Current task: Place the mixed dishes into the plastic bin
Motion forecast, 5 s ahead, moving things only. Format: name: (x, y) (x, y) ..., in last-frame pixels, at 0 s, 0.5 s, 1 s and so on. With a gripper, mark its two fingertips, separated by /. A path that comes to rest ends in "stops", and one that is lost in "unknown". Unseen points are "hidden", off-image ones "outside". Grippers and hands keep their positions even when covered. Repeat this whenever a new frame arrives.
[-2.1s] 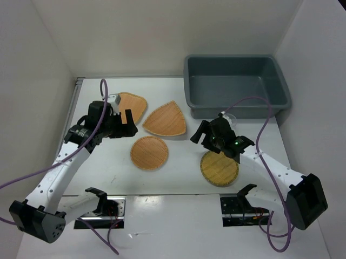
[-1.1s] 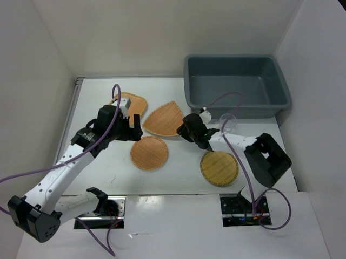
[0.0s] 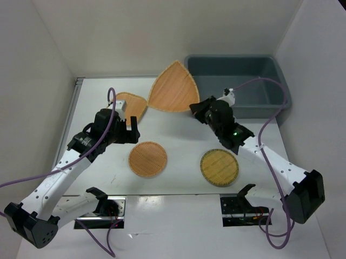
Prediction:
triangular orange woven plate: (174, 90) (223, 68) (219, 75) (212, 83) stops
robot's left gripper: (120, 133)/(139, 134) (120, 134)/(138, 135) (120, 136)/(139, 137) (120, 136)/(139, 137) (121, 135)/(139, 135) (116, 127)/(134, 122) (114, 127)/(125, 117) (116, 131)/(123, 119) (120, 123)/(121, 121) (120, 114)/(120, 114) (122, 108)/(122, 108)
robot's right gripper: (192, 105)/(193, 105) (237, 81)/(237, 82) (228, 94)/(228, 94) (224, 92)/(224, 93) (225, 88)/(230, 95) (243, 76)/(250, 87) (220, 104)/(230, 111) (217, 110)/(228, 116) (218, 110)/(230, 116) (215, 111)/(227, 117) (199, 113)/(211, 117)

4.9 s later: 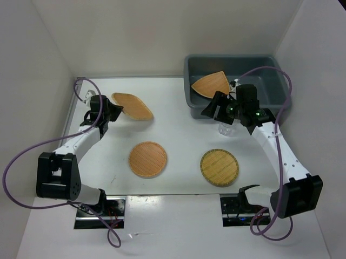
square orange woven plate: (132, 106) (141, 104) (150, 98) (155, 97) (160, 98) (192, 81) (226, 74) (221, 79) (214, 81) (212, 83) (212, 84)
robot's left gripper: (121, 107)/(121, 107) (127, 107)/(127, 107) (133, 99)/(133, 99) (135, 99)/(135, 99) (135, 111)/(138, 97) (123, 102)/(134, 91) (120, 120)/(133, 111) (118, 123)/(132, 114) (118, 124)/(132, 115) (118, 124)/(131, 116) (116, 132)/(131, 127)
robot's right gripper: (202, 113)/(214, 118) (182, 113)/(194, 116) (174, 106)/(185, 109) (171, 97)/(173, 98) (172, 95)/(173, 95) (209, 73)/(210, 74) (240, 73)/(241, 74) (231, 75)/(232, 76) (225, 77)/(227, 79) (226, 80)/(233, 86) (233, 77)/(244, 85)

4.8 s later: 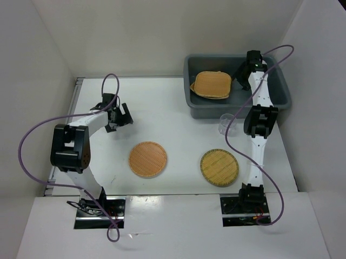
round orange woven plate: (148, 159) (148, 159) (148, 160) (160, 159) (168, 146) (178, 107) (197, 87) (208, 92) (207, 97) (205, 97) (209, 90)
robot's left gripper: (116, 129)/(131, 123) (120, 143)/(131, 138) (130, 152)/(139, 148) (148, 155)/(148, 155) (152, 143)/(152, 143) (160, 104)/(160, 104) (180, 83)/(180, 83) (195, 89)/(195, 89) (192, 94)/(192, 94) (192, 95)/(192, 95) (183, 94)/(194, 86)
robot's right gripper: (233, 81)/(242, 88) (220, 71)/(233, 79) (230, 77)/(244, 85) (233, 77)/(248, 85) (214, 91)/(230, 99) (206, 100)/(222, 106) (236, 85)/(254, 96) (231, 102)/(248, 111) (227, 98)/(237, 104) (221, 99)/(224, 101) (222, 93)/(222, 93)

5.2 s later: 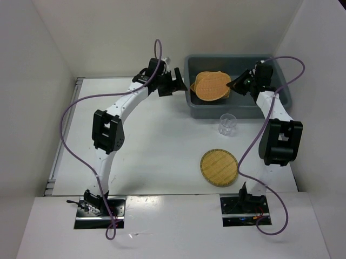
round orange woven plate: (212, 86) (220, 75) (214, 78) (213, 82) stops
round yellow bamboo plate: (220, 168) (220, 168) (220, 168) (220, 168) (220, 168) (220, 168) (220, 168) (222, 169) (224, 163) (228, 136) (229, 87)
robot's left gripper: (172, 94)/(186, 89) (152, 116)/(167, 114) (153, 121)/(168, 119) (160, 127)/(175, 127) (171, 147)/(184, 147) (192, 153)/(204, 153) (204, 157)/(210, 157) (210, 165)/(210, 165) (209, 160)/(209, 160) (219, 142)/(219, 142) (211, 76)/(211, 76)
robot's right gripper: (228, 85)/(228, 85) (234, 75)/(234, 75) (226, 77)/(227, 77) (221, 75)/(232, 85) (240, 66)/(252, 78) (241, 79)/(254, 91) (245, 80)/(259, 92) (245, 81)/(259, 93) (246, 81)/(260, 94) (251, 77)/(265, 89) (255, 74)/(270, 88)

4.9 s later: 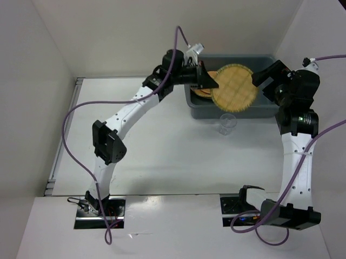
round yellow bamboo plate: (235, 88) (212, 86) (210, 85) (206, 78) (210, 81) stops
robot's left gripper: (218, 86)/(218, 86) (202, 86)/(202, 86) (200, 87)/(200, 87) (197, 80)/(199, 79) (200, 81)/(211, 75) (191, 75)/(206, 71) (148, 96)/(166, 94) (124, 130)/(143, 127) (125, 135)/(143, 133) stops
robot's right gripper: (255, 74)/(270, 88) (252, 80)/(266, 93) (247, 86)/(261, 98) (241, 91)/(255, 103) (238, 91)/(252, 103) (238, 91)/(252, 103) (237, 104)/(253, 112) (240, 126)/(253, 136) (238, 129)/(245, 137) (234, 127)/(239, 133) (231, 130)/(234, 134)

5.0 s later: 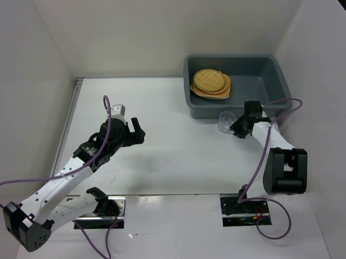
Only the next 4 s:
clear plastic cup: (227, 122) (227, 122) (227, 122) (224, 119) (234, 77) (245, 83) (244, 93) stops
robot's right gripper: (231, 130)/(234, 134) (233, 119)/(237, 123) (232, 125)/(234, 127) (231, 128)/(231, 128) (246, 78)/(246, 78) (256, 85)/(256, 85) (253, 96)/(253, 96) (252, 80)/(262, 89) (239, 99)/(253, 111)

